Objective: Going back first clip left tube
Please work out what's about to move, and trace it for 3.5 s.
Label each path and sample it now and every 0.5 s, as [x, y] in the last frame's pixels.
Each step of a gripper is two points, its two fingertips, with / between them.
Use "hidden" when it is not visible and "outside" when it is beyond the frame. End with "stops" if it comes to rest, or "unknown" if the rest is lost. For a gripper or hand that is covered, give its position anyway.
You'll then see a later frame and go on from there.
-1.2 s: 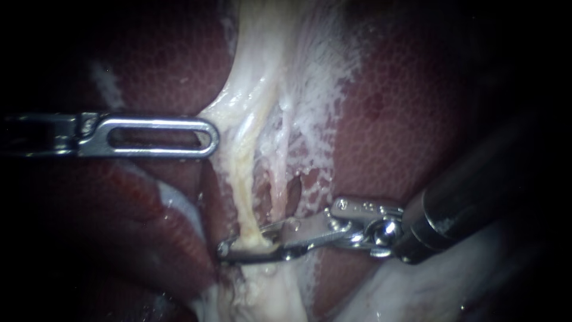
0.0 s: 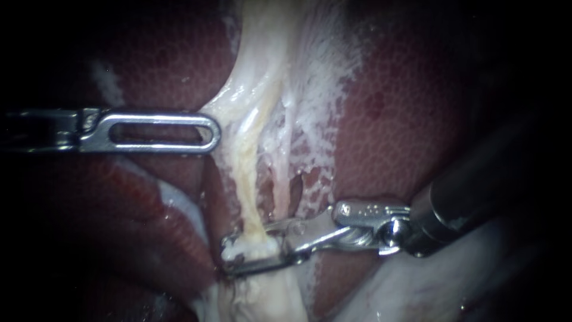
pale gallbladder neck with duct: [252, 113] [252, 113] [252, 113] [252, 113] [254, 114] [257, 115] [260, 117] [265, 118]
left gripper: [220, 134]/[217, 138] [220, 134]/[217, 138] [220, 134]/[217, 138] [221, 135]/[218, 138] [224, 137]/[221, 141] [227, 140]/[224, 144] [233, 144]/[230, 147] [245, 152]/[246, 152]
right gripper: [224, 241]/[223, 269] [236, 230]/[238, 270] [247, 219]/[253, 270] [273, 204]/[282, 261] [311, 184]/[322, 245] [336, 162]/[346, 225] [353, 144]/[362, 209] [354, 145]/[363, 210]

